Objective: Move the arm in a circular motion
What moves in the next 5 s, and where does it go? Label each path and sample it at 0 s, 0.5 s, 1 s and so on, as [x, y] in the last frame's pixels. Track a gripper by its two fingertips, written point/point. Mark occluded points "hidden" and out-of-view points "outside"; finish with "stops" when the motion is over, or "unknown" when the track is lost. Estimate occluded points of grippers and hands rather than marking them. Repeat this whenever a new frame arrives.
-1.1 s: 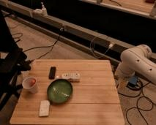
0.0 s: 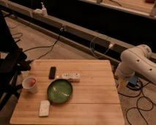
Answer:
robot's right gripper: [120, 88]/[117, 74] [120, 88]/[117, 74] [120, 88]/[117, 74] [115, 83]/[113, 75] [104, 74]/[104, 73] [89, 72]/[89, 71] [81, 83]/[80, 82] [98, 90]/[97, 89] [106, 81]/[106, 81] [91, 76]/[91, 75] [81, 86]/[80, 86]

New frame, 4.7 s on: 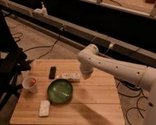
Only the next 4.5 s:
robot's right gripper: [85, 79]/[84, 78] [82, 90]/[81, 89] [100, 88]/[100, 87] [99, 76]/[99, 75] [85, 74]/[85, 73] [81, 80]/[81, 79] [95, 86]/[94, 85] [101, 77]/[100, 76] [85, 75]/[85, 74] [86, 83]/[86, 82]

